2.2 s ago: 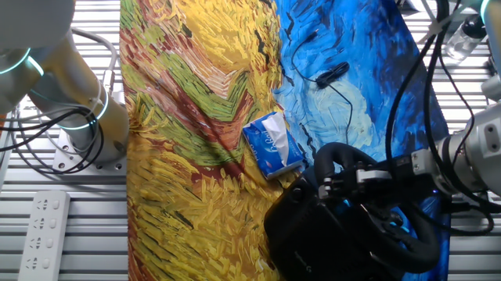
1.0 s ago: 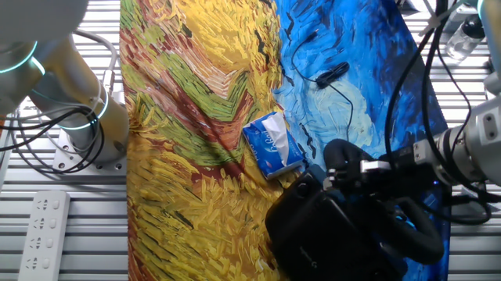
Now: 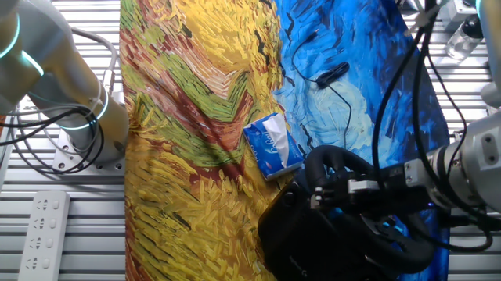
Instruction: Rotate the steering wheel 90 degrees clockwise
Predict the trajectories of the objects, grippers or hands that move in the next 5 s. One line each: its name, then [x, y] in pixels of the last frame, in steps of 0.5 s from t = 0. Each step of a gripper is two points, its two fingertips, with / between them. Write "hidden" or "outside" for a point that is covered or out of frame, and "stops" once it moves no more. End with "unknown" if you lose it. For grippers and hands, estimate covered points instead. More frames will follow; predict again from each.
gripper: [315, 202]/[344, 209] [313, 204]/[343, 210] [337, 208]/[365, 213] [330, 202]/[361, 208] [320, 196]/[360, 204] [324, 196]/[363, 205] [320, 196]/[360, 205] [323, 196]/[363, 204] [320, 197]/[359, 204] [306, 198]/[346, 205] [311, 198]/[343, 203]

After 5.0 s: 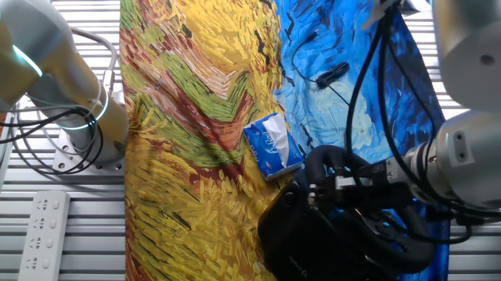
gripper: [311, 198]/[343, 203] [318, 198]/[333, 200] [319, 196]/[333, 199] [318, 193]/[333, 197] [319, 191]/[334, 196] [318, 187]/[332, 193] [319, 185]/[333, 191] [320, 180]/[333, 188] [321, 176]/[334, 184] [322, 174]/[334, 183] [323, 169]/[336, 179]

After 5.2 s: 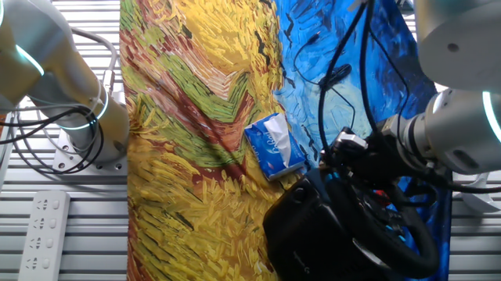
gripper: [324, 168]/[336, 178] [324, 166]/[336, 176] [325, 163]/[337, 174] [325, 161]/[337, 171] [326, 157]/[337, 167] [327, 154]/[337, 164] [327, 153]/[335, 162] [326, 152]/[334, 162] [326, 152]/[335, 162] [329, 152]/[337, 162] [331, 151]/[339, 161]

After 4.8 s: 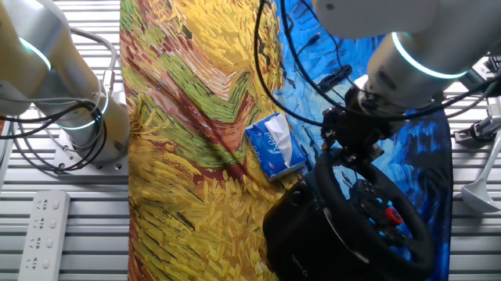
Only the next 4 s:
gripper: [328, 152]/[335, 161] [329, 152]/[337, 161] [336, 151]/[343, 160] [337, 151]/[344, 160] [338, 151]/[344, 160] [338, 150]/[345, 160] [337, 149]/[346, 162] [334, 143]/[351, 166] [333, 119]/[352, 143]

